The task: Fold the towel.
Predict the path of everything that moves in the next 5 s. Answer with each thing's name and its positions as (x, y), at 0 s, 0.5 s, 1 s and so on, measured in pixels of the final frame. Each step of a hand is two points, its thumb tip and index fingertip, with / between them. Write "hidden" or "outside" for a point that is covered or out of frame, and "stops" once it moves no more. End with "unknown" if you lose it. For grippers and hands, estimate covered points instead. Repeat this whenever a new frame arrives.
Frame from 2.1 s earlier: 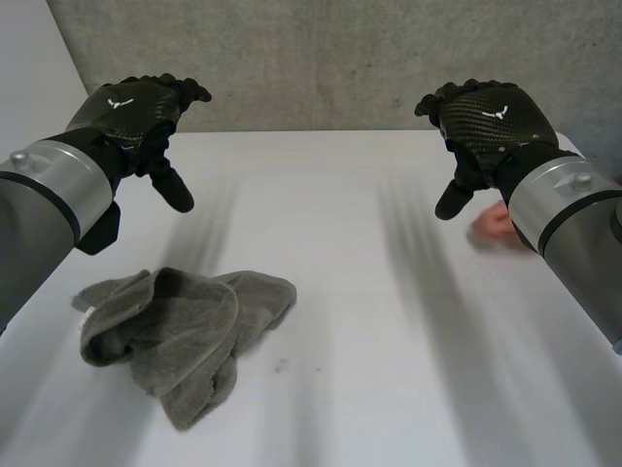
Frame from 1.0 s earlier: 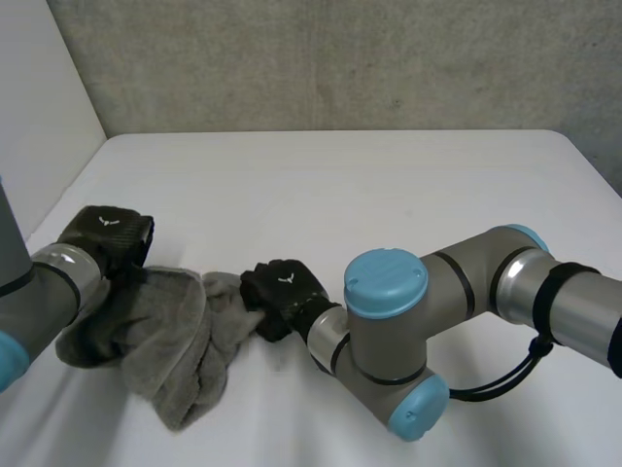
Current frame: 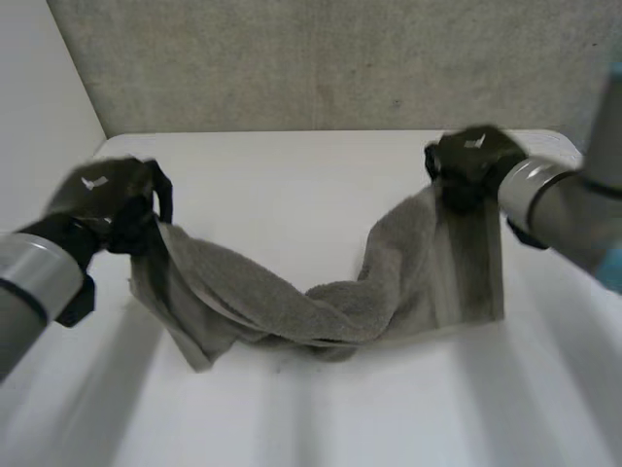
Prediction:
grey towel: (326, 287) (320, 304) (319, 305) (319, 304) (319, 299) (319, 294) (324, 261) (316, 93) (317, 203) (321, 149) (325, 94)
left robot hand: (151, 238)/(166, 222) (171, 269)/(182, 253) (167, 273)/(178, 256) (165, 272)/(176, 254) (154, 269)/(166, 251) (143, 266)/(156, 248) (155, 302)/(168, 285) outside (164, 231)/(177, 210) (149, 178)/(162, 155) (134, 126)/(146, 100)
right robot hand: (446, 199)/(432, 179) (464, 278)/(438, 207) (470, 343)/(445, 297) (474, 328)/(456, 295) (518, 303)/(497, 275) (563, 278)/(538, 254) (540, 308)/(511, 287) outside (474, 220)/(457, 190) (497, 168)/(483, 136) (521, 116)/(509, 81)

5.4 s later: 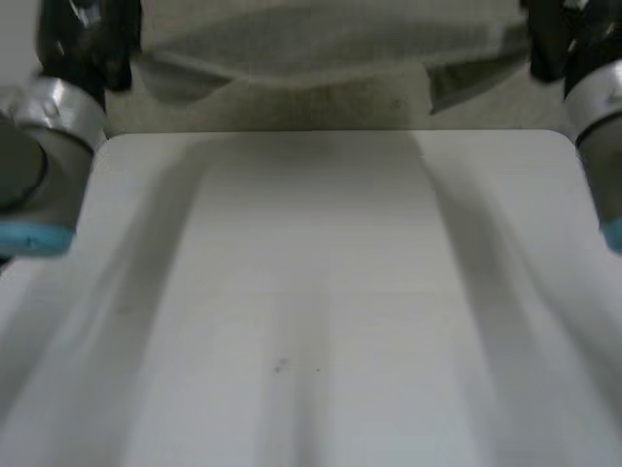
grey towel: (328, 51) (335, 159) (341, 267) (343, 289) (345, 288) (346, 288) (346, 288) (332, 235) (330, 166) (332, 97) (319, 134)
left robot hand: (122, 84)/(134, 56) (133, 182)/(146, 159) (144, 280)/(159, 262) (143, 301)/(161, 274) (139, 303)/(161, 263) (143, 297)/(163, 256) (143, 300)/(156, 268) (103, 203)/(115, 177) outside outside (133, 153)/(143, 134)
right robot hand: (539, 74)/(530, 37) (551, 188)/(533, 156) (563, 302)/(536, 275) (557, 324)/(529, 297) (547, 324)/(520, 296) (540, 324)/(513, 295) (540, 326)/(513, 296) (592, 234)/(568, 203) outside outside (526, 144)/(507, 117)

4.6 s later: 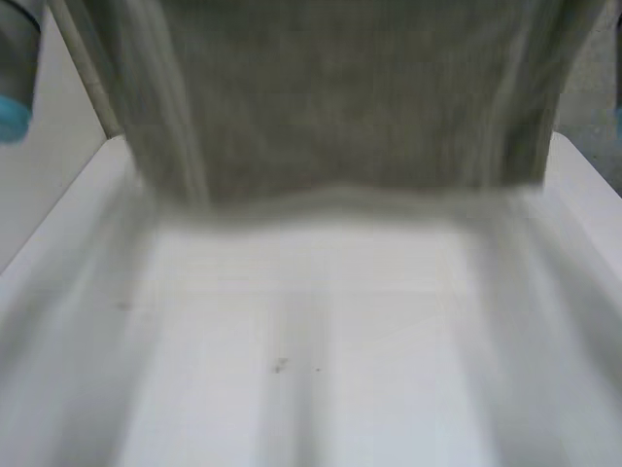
grey towel: (332, 83) (320, 160) (327, 267) (327, 280) (321, 264) (347, 267) (373, 269) (390, 272) (374, 275) (358, 278) (358, 278)
left robot hand: outside (126, 183)/(137, 164) (100, 299)/(119, 277) (126, 266)/(142, 247) (149, 234)/(162, 211) (153, 244)/(166, 198) (157, 254)/(170, 185) (162, 263)/(175, 176) (168, 267)/(183, 180) (174, 271)/(191, 184) (308, 313)/(345, 226)
right robot hand: outside (533, 181)/(513, 154) (557, 318)/(531, 292) (529, 269)/(510, 245) (491, 229)/(481, 206) (528, 246)/(517, 222) (565, 262)/(554, 237) (569, 277)/(556, 247) (447, 287)/(418, 235) (326, 297)/(280, 224) (436, 324)/(405, 246)

